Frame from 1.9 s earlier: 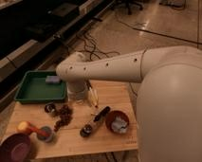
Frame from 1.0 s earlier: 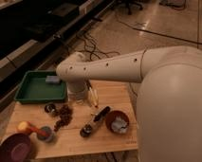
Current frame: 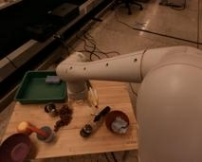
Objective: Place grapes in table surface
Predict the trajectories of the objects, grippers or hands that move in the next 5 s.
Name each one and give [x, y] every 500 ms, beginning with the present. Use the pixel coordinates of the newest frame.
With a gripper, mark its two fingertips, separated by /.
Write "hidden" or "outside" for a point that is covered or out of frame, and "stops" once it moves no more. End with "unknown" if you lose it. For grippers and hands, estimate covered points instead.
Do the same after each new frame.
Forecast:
bunch of dark red grapes: [64, 117] [64, 117] [64, 117] [64, 117] [64, 117] [64, 117] [64, 117] [65, 117] [64, 107] [64, 91] [63, 84]
robot's right gripper: [71, 106]/[91, 104] [70, 107]/[90, 105] [62, 106]/[81, 104] [57, 107]/[75, 105] [56, 111]/[74, 109] [57, 115]/[75, 112] [59, 118]/[73, 115] [65, 118]/[69, 117] [66, 103]/[68, 103] [66, 87]/[67, 86] [64, 77]/[65, 76]

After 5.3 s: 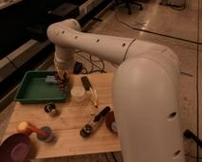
bunch of dark red grapes: [62, 82] [63, 82] [58, 90] [57, 101] [61, 111] [61, 116] [60, 117] [60, 118] stops
robot's right gripper: [64, 77]/[66, 76] [64, 77]/[66, 77] [61, 83]/[62, 83] [55, 100]/[56, 100] [62, 107]/[63, 107] [63, 112]/[65, 112] [58, 112]/[60, 112] [62, 115]/[64, 114] [61, 117]/[67, 115] stops

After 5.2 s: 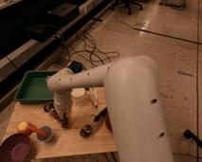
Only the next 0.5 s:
robot's right gripper: [58, 118]/[69, 114] [54, 119]/[73, 113]

